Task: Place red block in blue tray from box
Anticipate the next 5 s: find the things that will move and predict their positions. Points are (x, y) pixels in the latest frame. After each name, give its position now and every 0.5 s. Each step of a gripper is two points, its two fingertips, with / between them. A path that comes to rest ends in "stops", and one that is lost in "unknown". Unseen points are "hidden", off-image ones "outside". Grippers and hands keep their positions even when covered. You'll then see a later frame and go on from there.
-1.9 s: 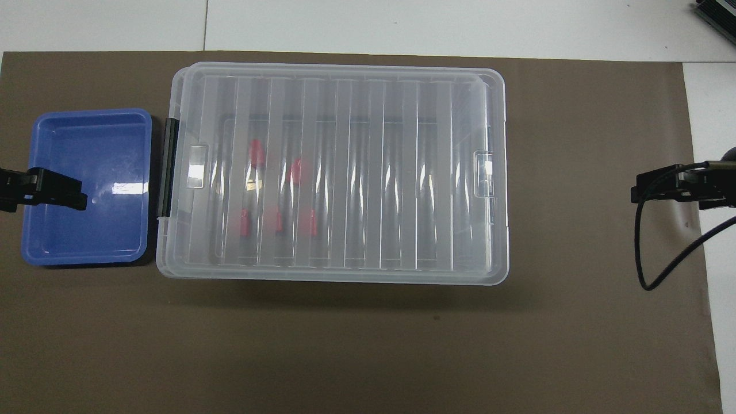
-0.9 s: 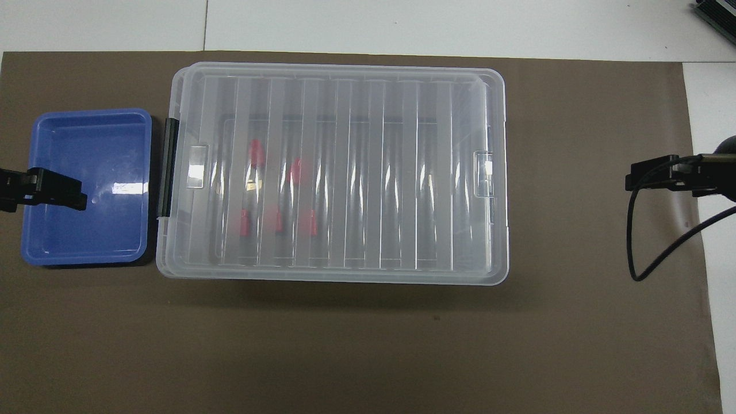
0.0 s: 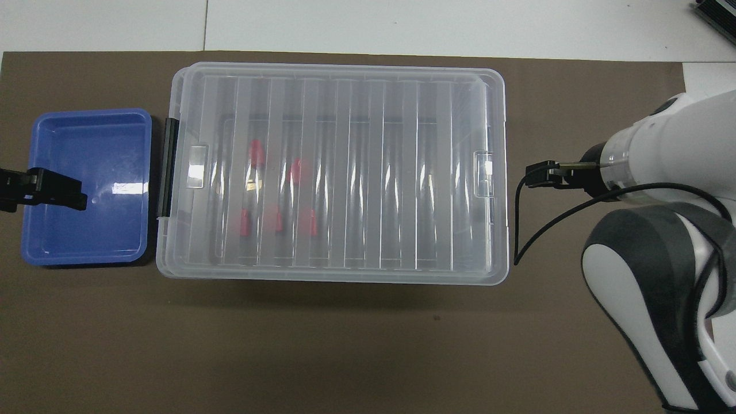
clear plastic box lid: (336, 173) (336, 173) (336, 173) (347, 173) (358, 173) (375, 173) (407, 174) (435, 175) (451, 175) (461, 175) (466, 175)
robot's left gripper: (79, 201)/(12, 204) (79, 201)/(12, 204) (79, 201)/(12, 204) (79, 201)/(12, 204) (79, 201)/(12, 204) (79, 201)/(12, 204) (79, 201)/(12, 204) (89, 200)/(22, 204) (163, 171)/(103, 192) (236, 151)/(187, 176) (267, 153)/(225, 171)
robot's right gripper: (584, 185)/(533, 181) (549, 184)/(502, 180) (540, 184)/(494, 180) (540, 187)/(494, 184) (548, 186)/(502, 183) (580, 180)/(534, 182) (606, 182)/(560, 190) (630, 183)/(588, 199) (646, 186)/(606, 206) (653, 186)/(614, 206) (658, 186)/(619, 206)

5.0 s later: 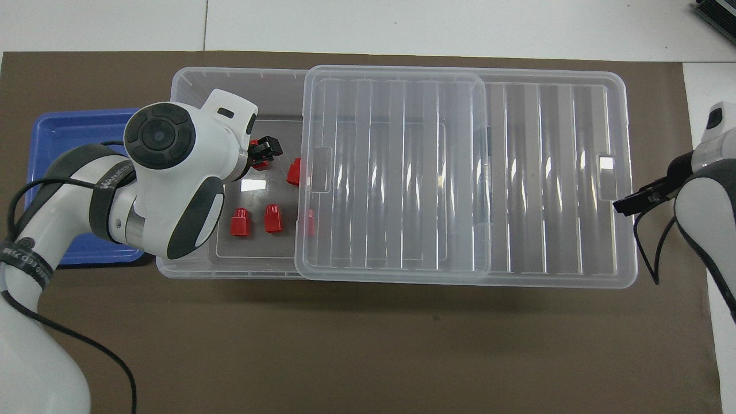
red block: (256, 153) (256, 153) (256, 153) (256, 153) (256, 153) (256, 153) (257, 154) (254, 149) (238, 146) (170, 162) (41, 149)
robot's left gripper: (267, 153)/(225, 171) (268, 152)/(225, 164) (259, 133)/(217, 142) (260, 130)/(219, 137) (278, 151)/(239, 156) (277, 152)/(239, 156) (268, 152)/(248, 155) (261, 148)/(247, 150) (247, 141)/(231, 144) (184, 157)/(164, 160) (51, 144)/(30, 143)
robot's right gripper: (658, 186)/(619, 206) (670, 187)/(630, 206) (669, 186)/(629, 206) (664, 198)/(617, 209) (656, 207)/(600, 208) (687, 204)/(626, 205) (703, 200)/(638, 201) (704, 203)/(639, 200) (710, 202)/(644, 199) (724, 203)/(656, 199) (726, 203)/(658, 199)

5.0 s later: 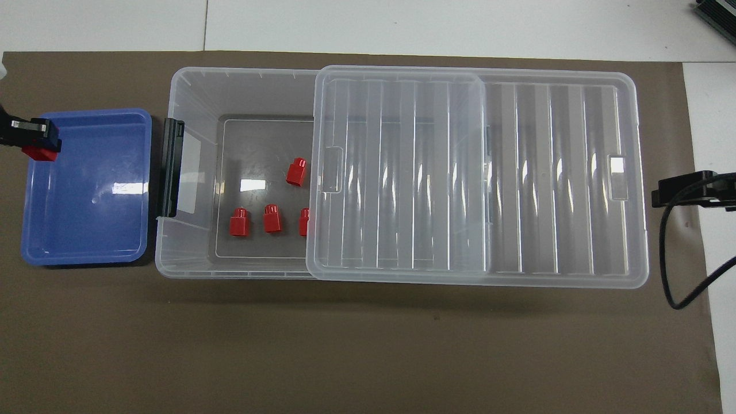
clear plastic box lid: (477, 176) (477, 176) (477, 176) (477, 176) (477, 176) (477, 176) (477, 176) (477, 176) (470, 175) (448, 175) (411, 174)
red block: (40, 148) (68, 154) (84, 167) (99, 173) (103, 173) stops
robot's left gripper: (53, 144)/(32, 143) (76, 155)/(58, 154) (91, 169)/(74, 169) (106, 174)/(91, 174) (113, 173)/(97, 173) (124, 174)/(86, 172) (94, 167)/(46, 164) (31, 187)/outside (28, 218)/outside (59, 209)/outside (99, 190)/(42, 181)
robot's right gripper: (727, 203)/(658, 199) (706, 186)/(642, 183) (707, 188)/(643, 184) (707, 194)/(644, 189) (700, 192)/(641, 188) (679, 180)/(653, 178) (689, 168)/(689, 168) (661, 153)/(661, 153) (639, 150)/(639, 150) (610, 148)/(609, 148) (580, 153)/(580, 153)

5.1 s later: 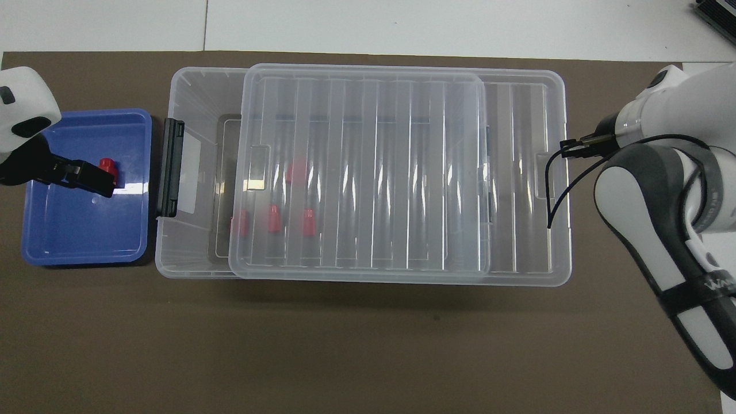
clear plastic box lid: (401, 174) (366, 173) (349, 173) (333, 173) stops
robot's left gripper: (106, 189)/(47, 178) (104, 182)/(44, 170) (91, 182)/(27, 169) (83, 184)/(18, 172) stops
robot's right gripper: (569, 153)/(568, 154) (535, 158)/(535, 158) (515, 162)/(514, 162) (507, 164)/(507, 164) (516, 166)/(516, 166) (552, 176)/(552, 176) (598, 180)/(582, 178) (674, 192)/(614, 181) (685, 199)/(623, 188) (682, 199)/(620, 188) (690, 200)/(628, 189)

